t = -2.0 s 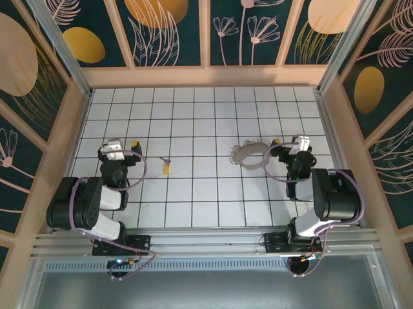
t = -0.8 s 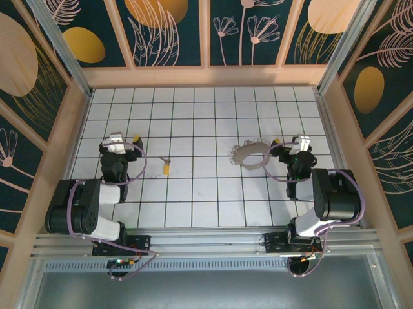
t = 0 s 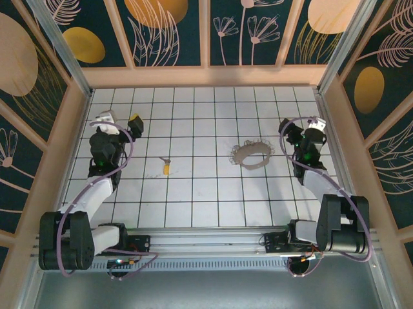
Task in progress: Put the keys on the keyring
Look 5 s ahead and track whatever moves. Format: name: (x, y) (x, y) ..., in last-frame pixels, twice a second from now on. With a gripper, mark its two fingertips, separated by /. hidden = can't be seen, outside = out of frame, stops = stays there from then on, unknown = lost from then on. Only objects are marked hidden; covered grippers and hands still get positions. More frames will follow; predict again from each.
metal oval plate with keyrings: (252, 154) (252, 154) (252, 154) (245, 154) (237, 154) (231, 154) (229, 153) (214, 149) (211, 149) (209, 150) (206, 150)
robot's left gripper: (114, 119)/(136, 115) (152, 120)/(170, 121) (173, 127)/(190, 129) (173, 133)/(190, 134) (170, 133)/(187, 133) (161, 132)/(178, 130) (149, 133)/(167, 127) (147, 136)/(166, 129) (150, 138)/(168, 131) (150, 136)/(168, 129) (149, 134)/(167, 128)
robot's right gripper: (288, 120)/(307, 130) (267, 134)/(282, 142) (242, 158)/(257, 163) (235, 157)/(251, 161) (215, 156)/(231, 158) (204, 158)/(221, 158) (205, 151)/(222, 152) (191, 148)/(208, 149) (180, 147)/(196, 148) (174, 150)/(192, 150) (187, 135)/(208, 136)

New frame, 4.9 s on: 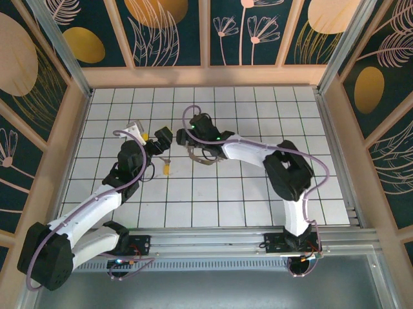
metal oval plate with keyrings: (206, 150) (206, 150) (206, 150) (206, 150) (206, 149) (206, 149) (206, 149) (206, 149) (206, 149) (207, 148) (201, 141)
robot's left gripper: (148, 134)/(166, 127) (159, 139)/(177, 133) (166, 141)/(183, 136) (168, 139)/(184, 134) (168, 138)/(185, 133) (169, 138)/(186, 133) (170, 138)/(187, 133) (170, 138)/(187, 133) (171, 138)/(187, 133) (172, 139)/(188, 134) (171, 127)/(188, 123)
robot's right gripper: (182, 136)/(202, 137) (222, 158)/(239, 160) (220, 164)/(228, 165) (217, 161)/(223, 162) (218, 160)/(223, 161) (217, 157)/(225, 158) (217, 162)/(223, 162) (216, 158)/(221, 159) (217, 156)/(221, 157) (220, 156)/(220, 156) (216, 142)/(216, 142)

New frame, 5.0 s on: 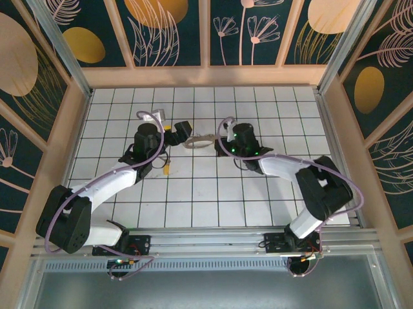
metal oval plate with keyrings: (201, 141) (212, 143) (215, 151) (211, 149) stops
robot's left gripper: (171, 127)/(188, 123) (180, 118)/(196, 121) (196, 122)/(202, 125) (205, 127)/(208, 130) (207, 127)/(209, 129) (208, 129)/(210, 131) stops
robot's right gripper: (216, 142)/(216, 142) (217, 130)/(217, 130) (213, 134)/(213, 134) (213, 133)/(213, 133) stops

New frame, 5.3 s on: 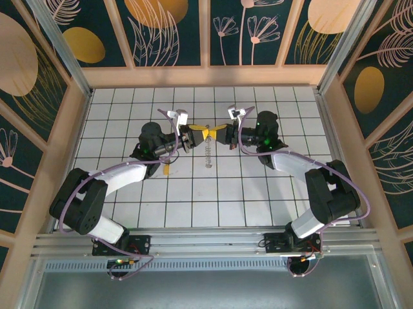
robot's right gripper: (210, 132)/(210, 132) (213, 126)/(213, 126) (212, 124)/(213, 124) (212, 123)/(212, 123) (210, 125)/(210, 125) (209, 126)/(209, 126) (208, 126)/(209, 126) (218, 119)/(221, 116) (226, 121)/(230, 119) (227, 132)/(232, 132) (228, 134)/(232, 134)

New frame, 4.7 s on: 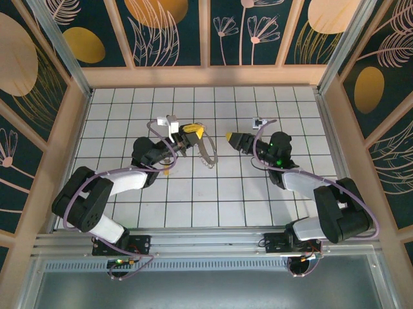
metal oval plate with keyrings: (206, 145) (205, 141) (216, 142) (216, 144) (214, 145) (212, 145) (211, 145) (211, 146) (212, 147) (212, 143) (211, 139)
robot's left gripper: (203, 128)/(203, 128) (204, 125)/(204, 125) (212, 126)/(212, 126) (212, 128)/(212, 128) (212, 128)/(212, 128) (210, 126)/(210, 126) (210, 126)/(210, 126) (209, 126)/(209, 127) (209, 128)/(209, 128) (211, 121)/(211, 121) (209, 120)/(209, 120)
robot's right gripper: (227, 134)/(232, 134) (227, 134)/(232, 134) (228, 129)/(232, 128) (227, 131)/(231, 129) (224, 131)/(227, 129) (224, 131)/(227, 129) (229, 129)/(233, 128) (229, 130)/(233, 129) (227, 131)/(231, 130) (227, 130)/(232, 129) (227, 127)/(231, 125)

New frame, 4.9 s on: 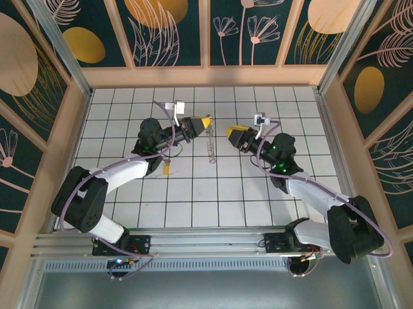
metal oval plate with keyrings: (211, 139) (209, 138) (208, 138) (208, 137) (208, 136) (207, 136) (206, 134) (203, 135) (201, 137) stops
robot's left gripper: (209, 120)/(209, 120) (207, 120)/(207, 120) (206, 119)/(206, 119) (206, 120)/(206, 120) (206, 120)/(206, 120) (203, 119)/(205, 119) (193, 117)/(196, 118) stops
robot's right gripper: (228, 129)/(232, 127) (222, 123)/(224, 121) (215, 123)/(217, 121) (211, 121)/(212, 120) (210, 121)/(210, 120) (210, 120)/(210, 120) (211, 116)/(211, 116) (207, 117)/(207, 117) (204, 117)/(204, 117) stops

